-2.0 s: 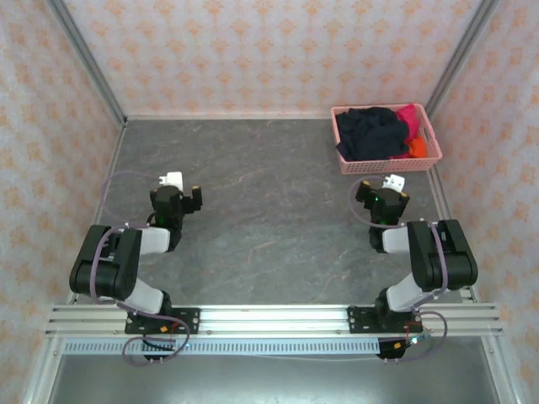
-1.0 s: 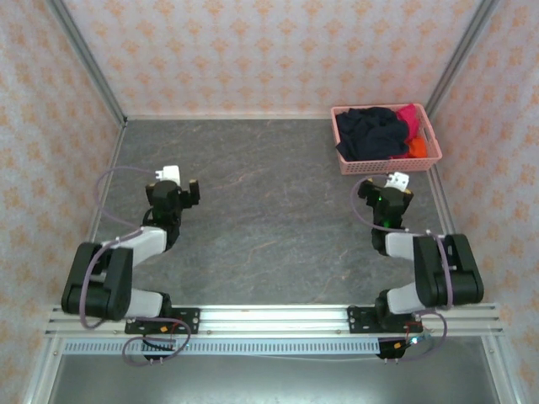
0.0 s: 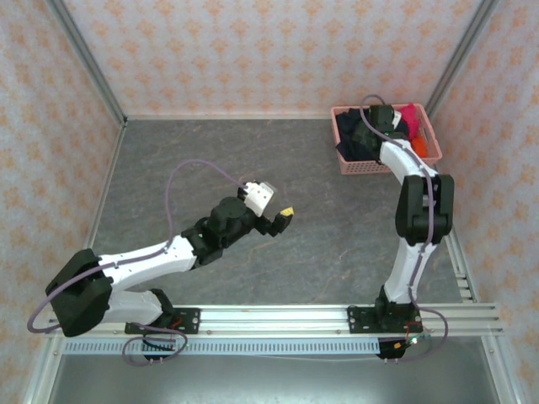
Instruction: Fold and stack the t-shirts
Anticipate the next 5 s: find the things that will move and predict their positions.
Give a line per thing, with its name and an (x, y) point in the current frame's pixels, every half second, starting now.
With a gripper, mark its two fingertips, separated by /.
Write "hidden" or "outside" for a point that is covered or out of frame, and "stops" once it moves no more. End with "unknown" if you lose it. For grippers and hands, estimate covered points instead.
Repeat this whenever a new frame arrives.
dark navy t-shirt: (371, 133) (371, 133) (369, 127) (364, 113) (349, 124) (293, 151) (276, 173) stops
robot's left gripper: (265, 187)/(290, 208) (268, 187)/(293, 209) (269, 189)/(293, 210) (269, 187)/(294, 208) (263, 183)/(289, 202) (209, 176)/(240, 185) (196, 183)/(225, 178) (209, 155)/(233, 146) (240, 150)/(244, 149) (237, 153)/(237, 153) (230, 157)/(231, 157)
robot's right gripper: (364, 133)/(390, 144) (374, 138)/(375, 138) (376, 112)/(376, 112) (380, 56)/(381, 57) (356, 40)/(356, 40) (316, 89)/(324, 92) (325, 134)/(353, 143) (281, 195)/(306, 200) (286, 199)/(310, 206) (269, 218)/(286, 221) (271, 215)/(271, 215)

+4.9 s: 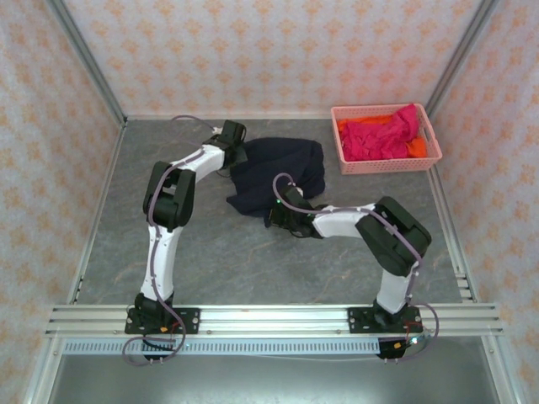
dark navy t-shirt: (276, 174) (261, 175) (245, 176) (229, 177) (147, 211) (154, 211) (190, 197) (264, 170) (264, 172) (264, 172) (268, 175)
robot's left gripper: (232, 157)/(233, 157) (214, 156)/(214, 156) (177, 127)/(177, 127) (119, 113)/(120, 113) (147, 123)/(147, 123) (176, 132)/(176, 132) (227, 102)/(227, 102) (279, 103)/(280, 103) (273, 105)/(273, 105) (270, 104)/(270, 104) (233, 98)/(233, 98)
robot's right gripper: (274, 216)/(276, 216) (297, 192)/(297, 192) (337, 130)/(337, 130) (377, 100)/(377, 101) (313, 125)/(330, 130) (261, 184)/(278, 185) (231, 209)/(248, 206) (243, 205)/(261, 202) (229, 193)/(249, 192) (233, 187)/(247, 185) (257, 191)/(258, 190)

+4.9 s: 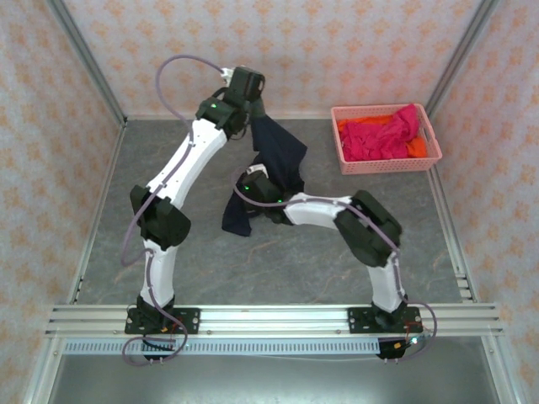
dark navy t-shirt: (269, 175) (260, 174) (256, 161) (257, 110) (252, 112) (243, 162) (240, 178) stops
robot's left gripper: (246, 103)/(246, 103) (183, 102)/(183, 102) (168, 95)/(168, 95) (168, 38)/(168, 38) (168, 125)/(168, 125) (171, 187)/(199, 170) (145, 225)/(167, 202) (152, 231)/(167, 208) (156, 232)/(167, 213) (156, 233)/(160, 225) (166, 223)/(172, 208)
robot's right gripper: (251, 193)/(252, 193) (315, 162)/(316, 162) (340, 124)/(341, 124) (339, 58)/(340, 58) (329, 137)/(330, 137) (319, 177)/(342, 188) (308, 204)/(329, 213) (303, 204)/(318, 211) (301, 212)/(314, 219) (309, 212)/(310, 212) (311, 206)/(311, 206)

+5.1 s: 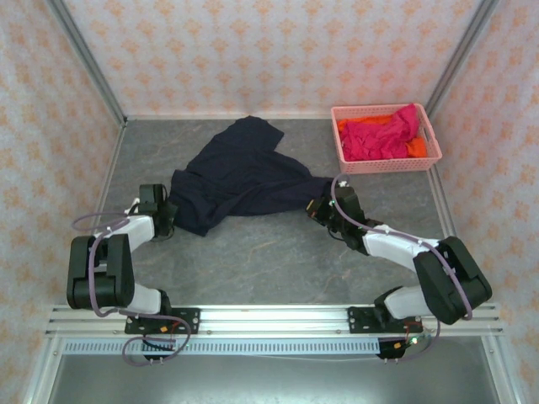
dark navy t-shirt: (241, 177) (243, 177) (248, 177) (243, 185) (238, 194) (239, 192) (239, 189) (250, 168) (233, 145) (237, 126) (226, 107)
robot's left gripper: (166, 224)/(172, 211) (161, 204)/(161, 204) (141, 173)/(141, 173) (147, 248)/(155, 237) (154, 262)/(168, 234) (161, 241)/(168, 223) (164, 226)/(164, 226) (125, 162)/(125, 162) (66, 91)/(66, 91) (88, 42)/(88, 42) (63, 35)/(63, 35)
robot's right gripper: (311, 206)/(312, 206) (318, 196)/(318, 196) (327, 172)/(327, 172) (330, 210)/(330, 210) (328, 211)/(329, 211) (327, 210)/(328, 211) (328, 209)/(329, 209) (338, 149)/(339, 150) (368, 76)/(368, 76) (347, 24)/(348, 24) (356, 31)/(356, 32)

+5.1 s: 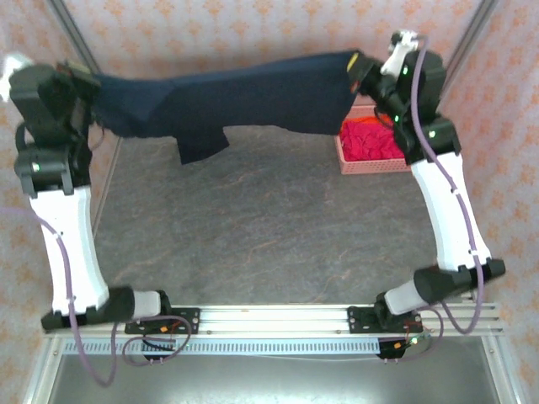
dark navy t-shirt: (223, 103) (233, 163) (237, 192) (237, 195) (237, 195) (237, 195) (236, 194) (233, 186) (236, 185) stops
robot's left gripper: (74, 72)/(74, 71) (130, 205)/(130, 205) (150, 242)/(151, 241) (127, 248)/(146, 220) (150, 202)/(168, 181) (163, 182)/(180, 164) (161, 172)/(177, 155) (163, 158)/(178, 140) (149, 156)/(168, 134) (136, 213)/(157, 188) (156, 261)/(171, 238)
robot's right gripper: (354, 59)/(355, 59) (332, 188)/(333, 188) (334, 218)/(334, 219) (332, 203)/(352, 213) (306, 181)/(322, 186) (303, 183)/(316, 189) (302, 186)/(315, 192) (296, 182)/(308, 188) (308, 189)/(319, 197) (305, 178)/(319, 184) (270, 208)/(287, 206)

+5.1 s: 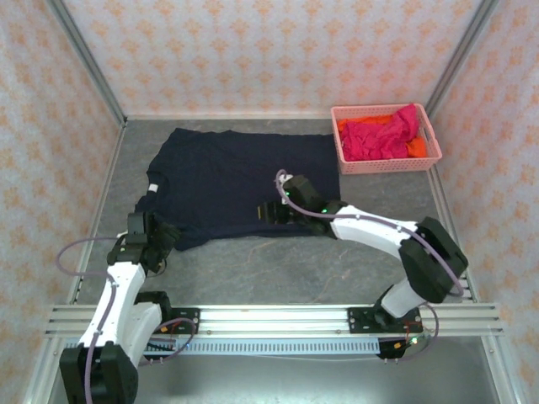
robot's left gripper: (159, 258)/(172, 236) (170, 248)/(176, 237) (169, 241)/(171, 237) (168, 253)/(173, 242) (168, 251)/(172, 242) (168, 249)/(173, 236) (169, 247)/(174, 234) (163, 225)/(168, 212) (167, 239)/(173, 223) (171, 231)/(173, 226) (168, 222)/(168, 222)

